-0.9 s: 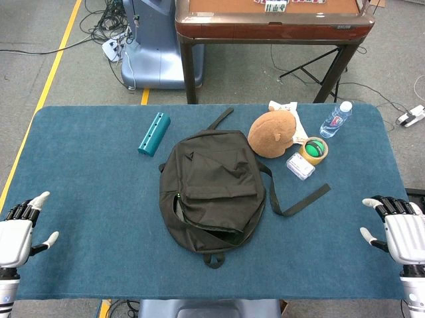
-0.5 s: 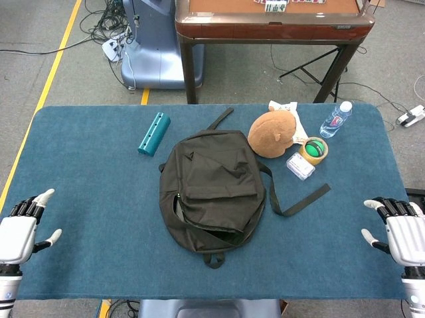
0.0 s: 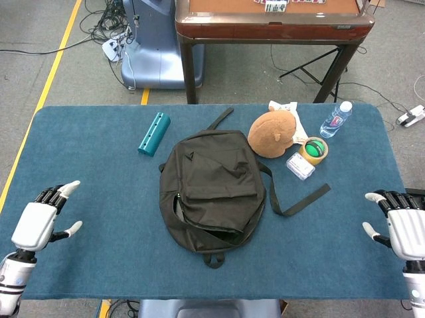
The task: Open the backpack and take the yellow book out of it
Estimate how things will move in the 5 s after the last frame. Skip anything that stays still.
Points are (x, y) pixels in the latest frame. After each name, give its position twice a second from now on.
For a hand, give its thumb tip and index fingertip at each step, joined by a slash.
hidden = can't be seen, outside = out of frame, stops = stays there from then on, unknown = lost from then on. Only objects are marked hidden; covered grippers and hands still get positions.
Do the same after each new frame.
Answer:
left robot hand: (81, 223)/(79, 182) (134, 224)/(148, 186) (177, 233)/(199, 199) (200, 232)/(222, 203) (206, 219)/(216, 204) (203, 193)/(208, 183) (207, 183)/(211, 172) (208, 178)/(212, 167) (205, 175)/(207, 164) (195, 167)/(198, 155) (189, 163)/(191, 151)
right robot hand: (364, 224)/(366, 195) (349, 213)/(348, 185) (349, 213)/(348, 185) (355, 214)/(355, 185) (360, 216)/(360, 187) (328, 229)/(321, 201) (273, 251)/(259, 227) (238, 247)/(223, 227) (225, 234)/(213, 214) (222, 229)/(210, 209) (221, 230)/(209, 208)

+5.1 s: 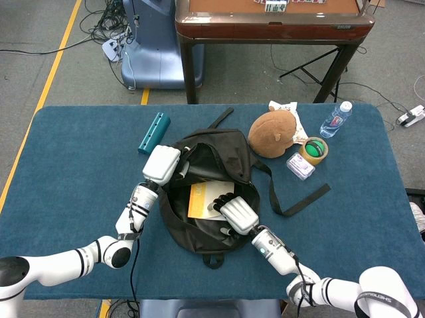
yellow and white book: (212, 195) (211, 194) (210, 192) (212, 191) (210, 196) (220, 198) (256, 184) (279, 166) (260, 163) (226, 193) (233, 207)
left robot hand: (188, 162)/(190, 150) (183, 160)/(184, 148) (177, 158)/(177, 145) (175, 158)/(175, 144) (177, 161)/(177, 147) (181, 172)/(182, 156) (181, 203)/(187, 167) (165, 205)/(167, 166) (143, 195)/(143, 156) (123, 195)/(122, 157) (99, 198)/(97, 161)
right robot hand: (221, 230)/(209, 208) (220, 225)/(208, 205) (218, 215)/(210, 202) (216, 206)/(213, 200) (217, 209)/(214, 203) (230, 207)/(226, 199) (269, 182)/(262, 173) (293, 166)/(286, 156) (266, 161)/(260, 152) (235, 194)/(220, 165) (274, 207)/(264, 166)

